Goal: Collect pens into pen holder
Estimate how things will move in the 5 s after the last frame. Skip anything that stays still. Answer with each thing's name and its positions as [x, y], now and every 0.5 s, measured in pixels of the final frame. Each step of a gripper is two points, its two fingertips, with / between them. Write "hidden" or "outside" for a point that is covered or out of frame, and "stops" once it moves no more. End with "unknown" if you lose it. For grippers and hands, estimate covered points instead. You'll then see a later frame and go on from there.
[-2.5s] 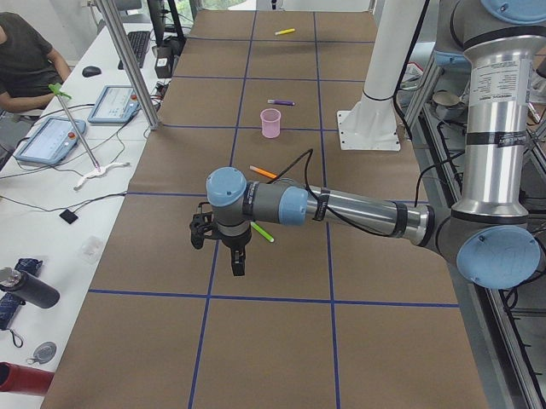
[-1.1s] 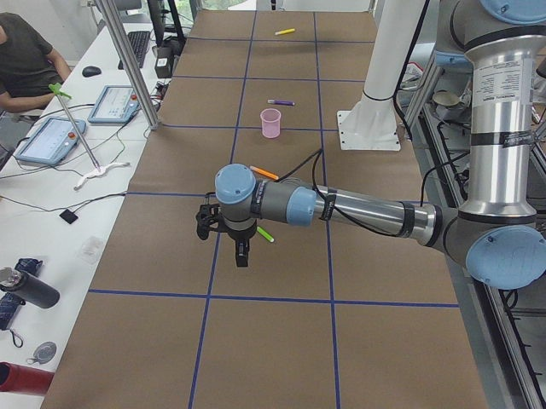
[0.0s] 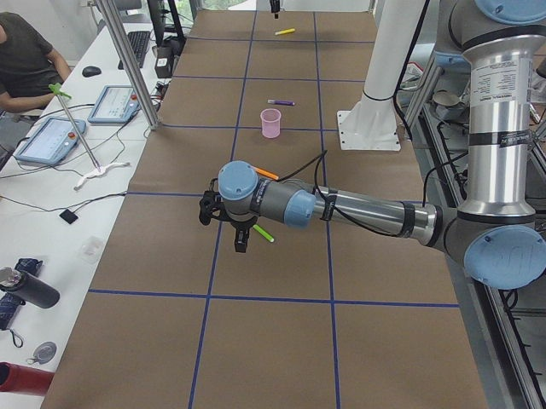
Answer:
yellow pen: [285, 32] [285, 32] [285, 32] [285, 32] [285, 32] [285, 32] [281, 31] [272, 31] [263, 30] [258, 39] [254, 53]
robot's left gripper: [243, 246]/[248, 218] [243, 247]/[248, 219] [244, 248]/[248, 220] [243, 247]/[248, 220] [243, 248]/[248, 220] [243, 248]/[248, 220] [243, 247]/[248, 220] [243, 245]/[248, 217] [238, 225]/[246, 199] [243, 195]/[251, 173] [257, 184]/[266, 167]
robot's right gripper: [277, 19]/[274, 14] [278, 25]/[275, 19] [281, 32]/[278, 26] [283, 34]/[280, 28] [284, 35]/[281, 30] [284, 36]/[282, 32] [283, 35]/[283, 34] [276, 36]/[276, 35] [259, 31]/[259, 31] [255, 35]/[255, 35] [250, 55]/[251, 55]

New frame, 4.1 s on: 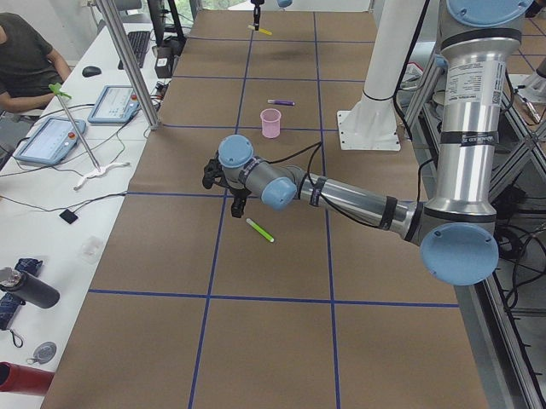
yellow pen: [260, 30] [257, 43] [254, 57] [258, 79] [262, 88] [266, 96] [268, 107] [270, 120] stops
robot's left gripper: [240, 215]/[248, 191] [246, 190]/[255, 170] [257, 184]/[267, 167] [251, 191]/[262, 175] [249, 194]/[261, 179] [245, 199]/[258, 184] [244, 208]/[258, 194] [244, 225]/[258, 212] [247, 229]/[260, 218] [252, 230]/[261, 222] [254, 229]/[260, 224]
robot's right gripper: [258, 31]/[258, 30] [254, 40]/[254, 39] [250, 62]/[251, 61] [253, 78]/[255, 78] [257, 88]/[259, 87] [262, 97]/[264, 96] [265, 100]/[268, 98] [261, 86]/[267, 82] [256, 74]/[261, 68] [255, 64]/[259, 58] [254, 63]/[258, 57]

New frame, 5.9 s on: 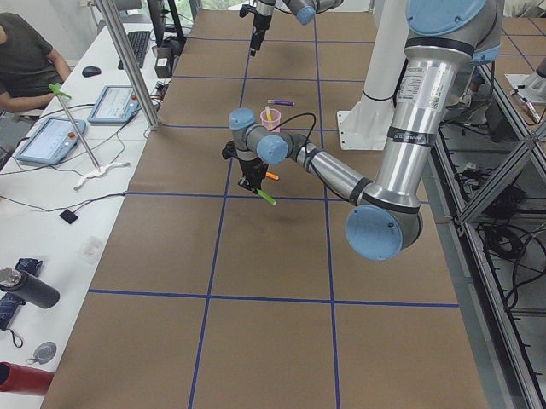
green pen: [262, 194] [263, 156] [263, 117] [262, 99] [260, 99] [260, 104] [261, 110] [266, 117] [270, 121] stops
robot's left gripper: [256, 197]/[259, 194] [249, 144]/[252, 142] [257, 109]/[259, 106] [258, 98]/[259, 95] [255, 100]/[256, 97] [254, 104]/[255, 101] [256, 111]/[257, 109] [258, 112]/[258, 109] [258, 112]/[261, 104] [252, 109]/[256, 94] [244, 116]/[249, 101]
robot's right gripper: [253, 58]/[257, 52] [253, 52]/[257, 46] [255, 47]/[258, 41] [254, 48]/[258, 42] [254, 49]/[258, 42] [254, 49]/[257, 43] [254, 49]/[257, 43] [254, 49]/[258, 43] [254, 50]/[258, 43] [258, 60]/[261, 53] [264, 86]/[268, 78]

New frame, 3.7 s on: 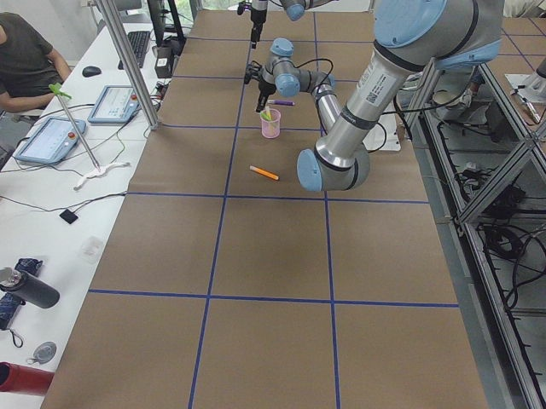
robot's left gripper: [258, 112]/[259, 108] [258, 110]/[262, 98] [246, 112]/[251, 97] [244, 118]/[250, 103] [245, 117]/[251, 102] [245, 117]/[251, 102] [245, 117]/[251, 101] [246, 119]/[251, 104] [247, 122]/[252, 107] [249, 132]/[255, 117] [249, 140]/[255, 126]
robot's right gripper: [254, 49]/[258, 43] [255, 51]/[258, 44] [261, 72]/[264, 64] [268, 92]/[271, 83] [273, 98]/[276, 90] [276, 106]/[278, 98] [278, 107]/[279, 103] [278, 104]/[279, 102] [270, 94]/[271, 92] [257, 83]/[259, 82] [261, 90]/[263, 89]

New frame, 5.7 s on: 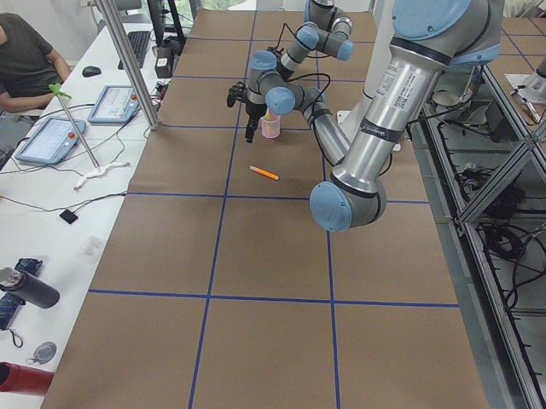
robot's left gripper: [249, 142]/[255, 127] [249, 142]/[255, 127] [249, 146]/[255, 131] [250, 154]/[255, 139] [255, 165]/[263, 153] [252, 170]/[262, 159] [253, 173]/[261, 164] [254, 174]/[261, 166] stops
robot's right gripper: [262, 100]/[263, 99] [264, 103]/[265, 101] [263, 102]/[268, 98] [261, 91]/[266, 85] [255, 73]/[260, 67] [255, 64]/[259, 57] stops

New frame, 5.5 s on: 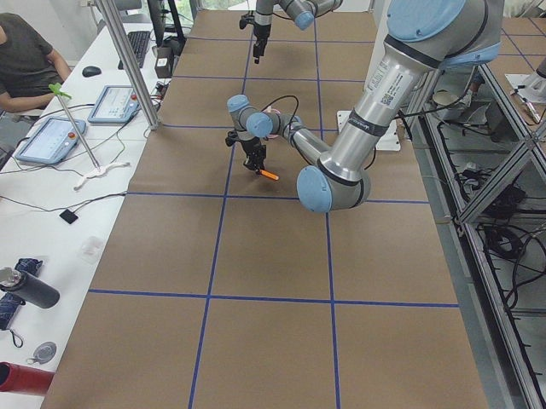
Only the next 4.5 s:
orange pen: [264, 173] [262, 149] [259, 126] [258, 110] [259, 102] [261, 101] [265, 102] [269, 104] [270, 115] [270, 123]
robot's left gripper: [259, 175]/[263, 170] [261, 169]/[263, 166] [256, 135]/[257, 133] [253, 102]/[255, 99] [258, 92]/[259, 90] [258, 100]/[259, 98] [266, 103]/[267, 100] [267, 103]/[268, 101] [265, 105]/[270, 96] [259, 114]/[268, 99]
robot's right gripper: [257, 64]/[261, 57] [256, 64]/[261, 57] [253, 61]/[258, 53] [251, 60]/[256, 53] [250, 62]/[254, 55] [250, 63]/[254, 55] [250, 63]/[255, 56] [250, 63]/[255, 56] [250, 62]/[255, 55] [249, 55]/[253, 48]

